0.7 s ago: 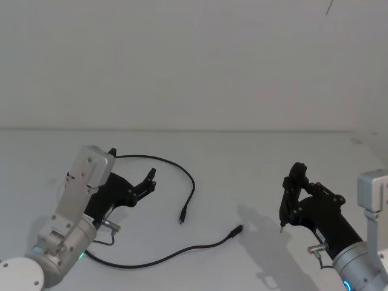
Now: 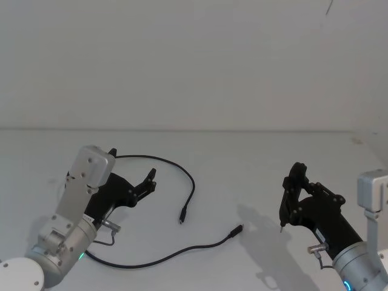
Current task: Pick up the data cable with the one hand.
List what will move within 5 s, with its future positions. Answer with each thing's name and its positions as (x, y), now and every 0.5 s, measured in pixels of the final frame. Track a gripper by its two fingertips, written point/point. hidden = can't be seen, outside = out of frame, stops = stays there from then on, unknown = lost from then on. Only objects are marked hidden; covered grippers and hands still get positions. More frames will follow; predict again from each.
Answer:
black test pen: (291, 194) (291, 194) (291, 194) (291, 194) (291, 194) (291, 194) (291, 194) (291, 194) (291, 194) (291, 188) (292, 177)
robot's left gripper: (116, 148)/(155, 169) (116, 148)/(155, 169) (116, 148)/(155, 169) (124, 150)/(161, 174) (141, 162)/(172, 192) (163, 191)/(186, 227) (169, 209)/(191, 244) (173, 220)/(195, 252) (179, 228)/(197, 255) (184, 236)/(192, 248) (186, 242)/(187, 244)

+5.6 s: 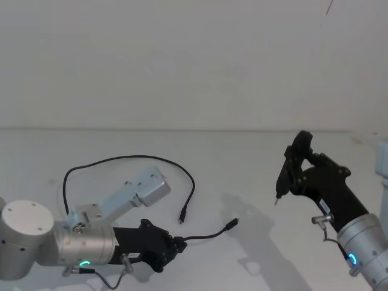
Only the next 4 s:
black data cable: (143, 208) (143, 204) (143, 201) (143, 200) (143, 200) stops
black test pen: (292, 164) (288, 156) (283, 150) (272, 152) (263, 155) stops
robot's left gripper: (185, 242)/(186, 244) (179, 230)/(180, 233) (176, 226)/(177, 228) stops
robot's right gripper: (291, 147)/(303, 145) (291, 128)/(303, 127) (284, 128)/(296, 127) (272, 131)/(283, 130) (264, 133)/(275, 133) (263, 135)/(274, 135) (265, 135)/(275, 135) (264, 138)/(275, 138) (262, 139)/(272, 138)

